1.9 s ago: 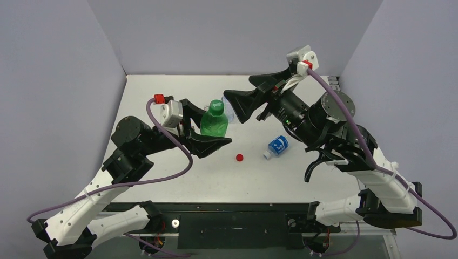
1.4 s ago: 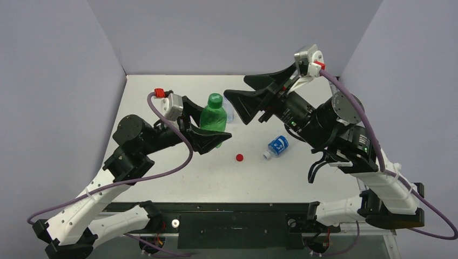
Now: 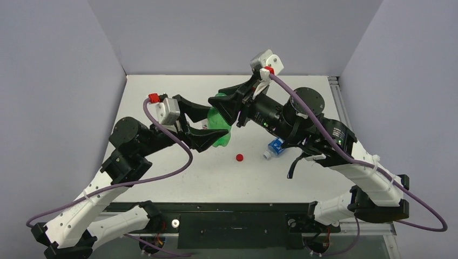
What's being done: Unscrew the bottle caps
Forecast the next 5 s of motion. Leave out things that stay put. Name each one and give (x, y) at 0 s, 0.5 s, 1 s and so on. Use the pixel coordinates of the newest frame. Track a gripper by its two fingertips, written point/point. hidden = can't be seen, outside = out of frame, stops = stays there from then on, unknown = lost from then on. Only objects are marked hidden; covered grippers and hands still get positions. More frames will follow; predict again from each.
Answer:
green plastic bottle: (220, 122) (214, 125) (213, 129) (210, 143) (212, 139) (212, 127) (210, 120) (210, 120) (211, 123) (214, 144) (217, 138)
robot's left gripper: (221, 112)/(227, 127) (223, 110)/(228, 124) (223, 111)/(228, 126) (226, 131)/(224, 150) (228, 128)/(227, 146) (220, 104)/(228, 119) (219, 103)/(227, 117) (218, 101)/(227, 115) (220, 104)/(228, 117) (230, 130)/(229, 149) (230, 121)/(232, 139)
robot's right gripper: (210, 99)/(216, 94) (202, 104)/(207, 100) (201, 105)/(206, 100) (206, 128)/(205, 121) (217, 106)/(223, 85) (204, 102)/(223, 88) (205, 97)/(220, 88) (204, 97)/(209, 94) (203, 98)/(208, 94) (201, 129)/(199, 122) (208, 104)/(221, 85)

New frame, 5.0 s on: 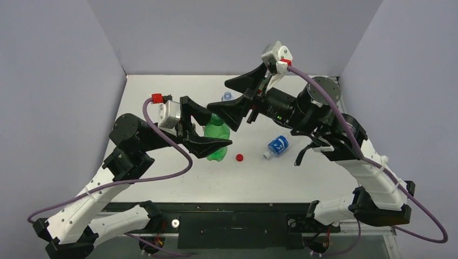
green plastic bottle: (217, 137) (215, 122) (214, 120) (213, 119) (213, 118) (215, 124) (215, 138) (215, 149) (216, 146) (212, 141) (208, 137)
robot's left gripper: (229, 120)/(232, 138) (224, 105)/(232, 119) (222, 102)/(230, 116) (221, 100)/(230, 114) (220, 100)/(229, 113) (225, 106)/(231, 121) (229, 121)/(230, 139) (231, 138)/(227, 157) (232, 135)/(230, 155) (227, 131)/(226, 152) (224, 114)/(226, 134)
robot's right gripper: (209, 104)/(223, 85) (210, 100)/(228, 88) (210, 96)/(216, 93) (207, 98)/(215, 93) (209, 97)/(214, 94) (212, 102)/(216, 98) (212, 118)/(212, 112) (219, 132)/(217, 126) (236, 127)/(244, 105) (236, 146)/(243, 124) (212, 149)/(211, 123)

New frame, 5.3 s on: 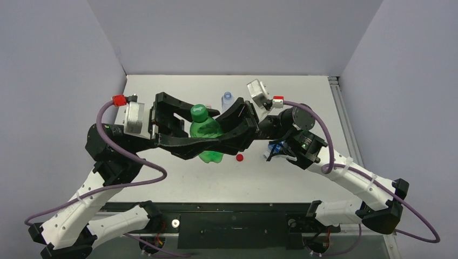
green plastic bottle: (206, 134) (213, 139) (222, 147) (225, 144) (222, 138) (221, 138) (221, 138) (223, 134) (225, 127) (222, 116) (215, 109)
robot's left gripper: (220, 115)/(221, 135) (215, 102)/(217, 136) (211, 105)/(210, 132) (217, 97)/(217, 118) (214, 103)/(210, 127) (213, 109)/(212, 119) (214, 108)/(212, 125) (214, 110)/(213, 116) (216, 100)/(217, 105) (213, 89)/(215, 93) (202, 80)/(206, 82)
robot's right gripper: (201, 142)/(200, 135) (210, 141)/(209, 131) (219, 152)/(219, 141) (220, 157)/(219, 145) (216, 147)/(216, 135) (215, 148)/(214, 136) (217, 145)/(216, 133) (217, 146)/(215, 134) (222, 134)/(223, 122) (215, 123)/(222, 112) (215, 110)/(224, 105)

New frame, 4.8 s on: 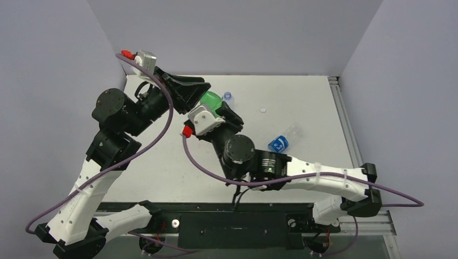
green plastic bottle: (214, 107) (225, 112) (238, 118) (223, 139) (224, 144) (228, 136) (226, 135) (224, 136) (224, 131) (223, 124) (222, 116)
robot's left gripper: (204, 79)/(208, 82) (191, 71)/(211, 78) (203, 80)/(208, 101) (215, 97)/(212, 124) (219, 107)/(213, 133) (221, 114)/(215, 136) (221, 107)/(215, 135) (220, 106)/(216, 128) (221, 110)/(218, 125) (221, 110)/(220, 117) (219, 92)/(221, 97)
robot's right gripper: (212, 110)/(222, 104) (215, 115)/(224, 108) (229, 125)/(234, 115) (218, 148)/(218, 138) (221, 155)/(220, 143) (225, 147)/(223, 135) (221, 146)/(219, 134) (220, 146)/(219, 135) (221, 147)/(219, 136) (221, 147)/(219, 135) (219, 129)/(221, 118)

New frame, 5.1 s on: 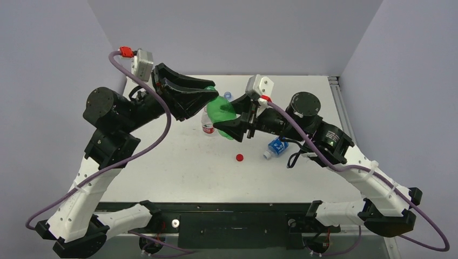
green plastic bottle: (222, 114) (218, 105) (240, 99) (249, 112) (252, 116) (250, 119) (235, 123) (225, 122) (225, 120) stops
robot's left gripper: (216, 85)/(218, 90) (203, 70)/(208, 72) (183, 59)/(206, 65) (194, 76)/(214, 90) (202, 82)/(219, 99) (222, 108)/(225, 135) (230, 117)/(229, 146) (229, 126)/(229, 140) (225, 117)/(229, 130) stops
robot's right gripper: (215, 122)/(219, 111) (208, 105)/(219, 99) (232, 106)/(242, 102) (239, 117)/(248, 110) (243, 119)/(251, 111) (242, 125)/(247, 115) (221, 133)/(225, 121) (216, 129)/(224, 110) (231, 108)/(243, 87) (224, 94)/(228, 90) (226, 93)/(231, 89)

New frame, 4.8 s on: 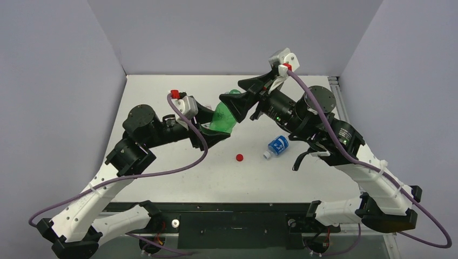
green plastic bottle: (224, 117) (222, 119) (221, 121) (220, 123) (220, 123) (217, 118) (217, 120) (220, 126) (224, 137) (222, 123) (221, 119)
robot's left gripper: (225, 118)/(230, 131) (225, 117)/(231, 131) (230, 113)/(234, 125) (234, 122)/(235, 136) (231, 116)/(235, 129) (223, 106)/(231, 117) (222, 107)/(230, 118) (234, 123)/(236, 137) (239, 138)/(238, 153) (230, 112)/(237, 124) (227, 109)/(235, 121)
robot's right gripper: (223, 94)/(236, 84) (225, 93)/(230, 89) (213, 99)/(218, 95) (214, 112)/(215, 106) (221, 103)/(233, 89) (212, 89)/(224, 83) (209, 93)/(214, 91) (212, 111)/(214, 106) (219, 126)/(222, 104) (216, 93)/(230, 83) (215, 97)/(220, 94)

